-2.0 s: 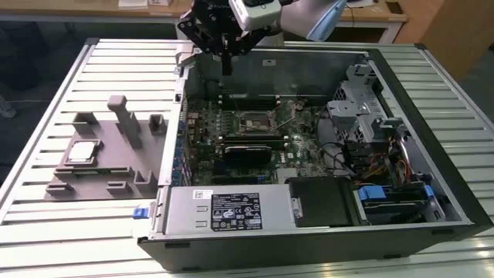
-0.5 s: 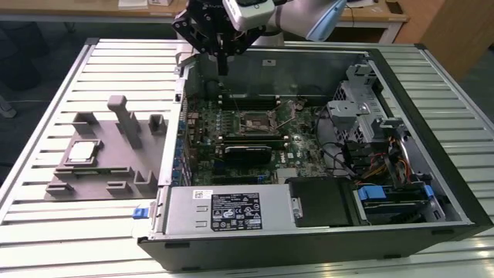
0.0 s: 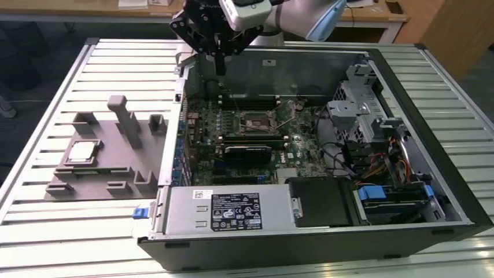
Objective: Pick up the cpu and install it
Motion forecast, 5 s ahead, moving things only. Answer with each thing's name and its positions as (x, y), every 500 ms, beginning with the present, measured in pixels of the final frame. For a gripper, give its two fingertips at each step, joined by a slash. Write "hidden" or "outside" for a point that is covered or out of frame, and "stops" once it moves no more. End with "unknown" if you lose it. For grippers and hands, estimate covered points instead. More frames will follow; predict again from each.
gripper: (222, 72)/(221, 72) (219, 72)/(219, 72) (216, 72)/(216, 72) (213, 72)/(213, 72) (210, 72)/(209, 72) (206, 72)/(205, 72) (203, 72)/(202, 72) (200, 72)/(199, 72) (196, 72)/(196, 72) (193, 72)/(192, 72) (189, 72)/(188, 72)

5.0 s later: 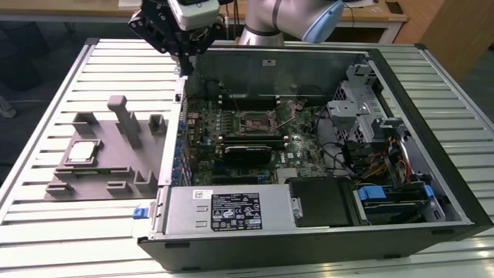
gripper: (189, 72)/(188, 72) (184, 72)/(184, 72) (179, 72)/(179, 72) (173, 72)/(173, 72) (168, 72)/(167, 72) (162, 72)/(162, 72) (156, 72)/(155, 72) (150, 72)/(149, 72) (143, 72)/(143, 72) (138, 73)/(137, 73) (131, 74)/(131, 74)

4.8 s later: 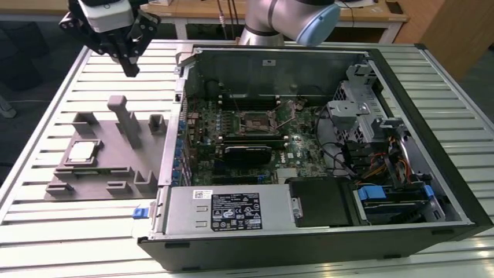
gripper: (134, 74)/(133, 74) (127, 75)/(127, 75) (121, 76)/(121, 76) (116, 77)/(115, 77) (110, 77)/(110, 77) (105, 77)/(104, 77) (99, 78)/(99, 78) (94, 78)/(94, 78) (89, 78)/(88, 78) (83, 79)/(83, 79) (79, 79)/(78, 79)

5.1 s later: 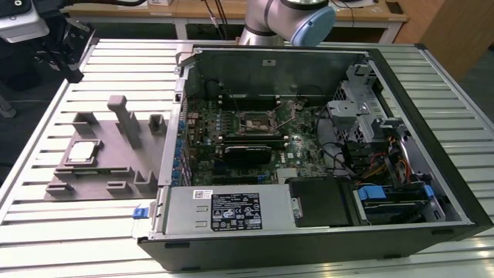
gripper: (78, 80)/(77, 80) (75, 83)/(74, 83) (75, 86)/(74, 86) (76, 89)/(75, 89) (76, 92)/(76, 92) (77, 95)/(76, 95) (77, 97)/(77, 97) (78, 100)/(78, 100) (79, 103)/(78, 103) (79, 105)/(79, 105) (79, 107)/(79, 107)

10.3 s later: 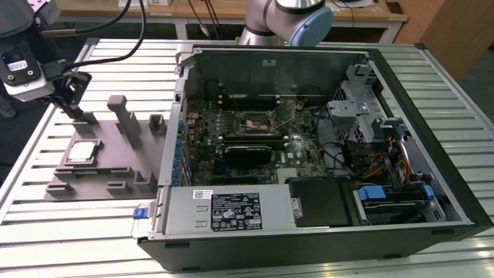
gripper: (78, 115)/(78, 115) (78, 116)/(78, 116) (78, 118)/(77, 118) (76, 119)/(76, 119) (75, 119)/(74, 119) (73, 120)/(73, 120) (72, 121)/(71, 121) (70, 122)/(70, 122) (69, 123)/(68, 123) stops

